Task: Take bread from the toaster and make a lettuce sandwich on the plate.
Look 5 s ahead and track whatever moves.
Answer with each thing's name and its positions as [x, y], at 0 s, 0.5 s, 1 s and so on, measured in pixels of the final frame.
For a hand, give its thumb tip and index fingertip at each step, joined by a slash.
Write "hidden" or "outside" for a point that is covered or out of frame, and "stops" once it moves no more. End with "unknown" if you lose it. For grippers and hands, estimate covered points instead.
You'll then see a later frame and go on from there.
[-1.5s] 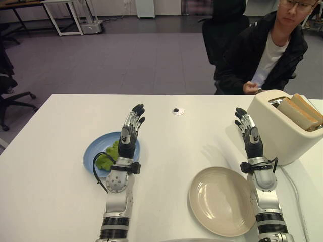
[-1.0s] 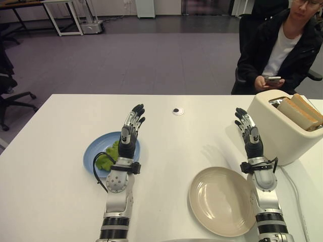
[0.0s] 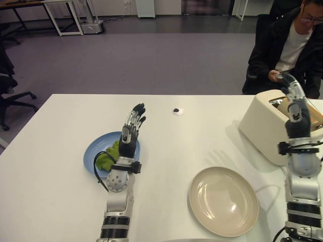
white bread slice: [306, 112] [307, 111] [308, 111] [310, 81] [300, 68] [230, 197] [221, 200] stops
green lettuce leaf: [114, 155] [114, 155] [114, 155] [114, 155] [114, 155] [114, 155] [114, 155] [114, 155] [112, 152] [110, 145] [136, 138]
beige plate: [224, 201] [224, 201] [224, 201] [224, 201] [224, 201] [224, 201] [229, 206] stops
left robot hand: [126, 129]/[142, 104] [126, 128]/[143, 104] [127, 128]/[143, 104] [127, 128]/[144, 103] [128, 128]/[145, 103] [127, 128]/[144, 102] [125, 125]/[141, 100] [121, 127]/[125, 102] [125, 147]/[117, 131] [119, 144]/[120, 134] [145, 141]/[150, 128]
right robot hand: [293, 106]/[280, 74] [302, 114]/[297, 88] [312, 123]/[313, 102] outside outside [245, 186]/[234, 178] [234, 191]/[221, 175] [250, 134]/[222, 125] [300, 105]/[237, 94] [301, 103]/[238, 92] [302, 100]/[239, 90]
human hand on the left: [280, 74]/[282, 79] [284, 75]/[286, 81] [288, 77]/[291, 83] [290, 77]/[292, 84] [289, 78]/[291, 85] stops
human hand on the right: outside outside [314, 85]/[311, 90] [306, 83]/[304, 88] [295, 80]/[293, 86] [292, 80]/[291, 86] stops

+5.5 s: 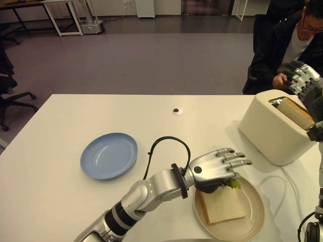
white bread slice: [221, 200] [224, 202] [227, 205] [230, 206] [230, 206] [231, 208] [239, 213] [242, 213] [242, 213] [227, 181] [212, 150]
white bread slice: [296, 116] [296, 116] [294, 115] [295, 89] [278, 100] [237, 199] [231, 199] [233, 201] [233, 201] [219, 172] [205, 144]
green lettuce leaf: [222, 181] [224, 194] [220, 196] [218, 197] [218, 197] [219, 198] [224, 203] [228, 204] [228, 204] [215, 175] [202, 147]
beige plate: [229, 206] [229, 206] [229, 206] [229, 206] [229, 206] [231, 207] [237, 210] [239, 206] [239, 206] [225, 178] [210, 149]
left robot hand: [228, 186]/[236, 175] [231, 194]/[241, 176] [229, 188]/[240, 154] [223, 177]/[233, 133] [217, 171]/[228, 123] [220, 191]/[241, 135] [223, 229]/[256, 175] [209, 228]/[237, 186] [169, 221]/[178, 222] [181, 201]/[188, 200] [192, 180]/[197, 178]
right robot hand: [315, 93]/[288, 64] [307, 126]/[300, 73] [298, 120]/[298, 92] [304, 90]/[307, 75] [295, 94]/[292, 79] [241, 183]/[230, 172] [231, 178]/[225, 168] [243, 162]/[229, 161] [296, 218]/[290, 214] [263, 199]/[257, 195] [229, 180]/[225, 177]
human hand on the left: [287, 79]/[288, 85] [287, 80]/[288, 86] [287, 80]/[288, 86] [286, 80]/[287, 86] [285, 80]/[287, 86] [286, 80]/[287, 86] [286, 80]/[286, 86] [284, 80]/[285, 87] [284, 79]/[285, 87] [282, 79]/[284, 87] [280, 80]/[283, 87]
human hand on the right: outside [293, 81]/[292, 86] [292, 81]/[292, 86] [293, 81]/[292, 86] [293, 81]/[292, 86] [292, 81]/[291, 86] [290, 81]/[291, 87] [297, 75]/[295, 79] [318, 45]/[321, 39] [307, 61]/[307, 63] [296, 77]/[292, 87]

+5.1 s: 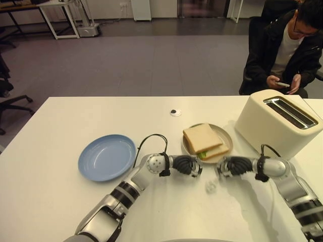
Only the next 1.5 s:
white bread slice: [208, 144] [208, 141] [207, 138] [207, 135]
white bread slice: [202, 138] [201, 135] [201, 132] [200, 130]
green lettuce leaf: [199, 142] [199, 139] [199, 136] [198, 133]
beige plate: [207, 143] [207, 140] [206, 137] [205, 134]
left robot hand: [195, 176]/[199, 174] [168, 155]/[177, 144] [142, 133]/[155, 114] [121, 116]/[137, 90]
right robot hand: [222, 176]/[219, 173] [243, 156]/[231, 146] [264, 136]/[244, 120] [280, 120]/[254, 99]

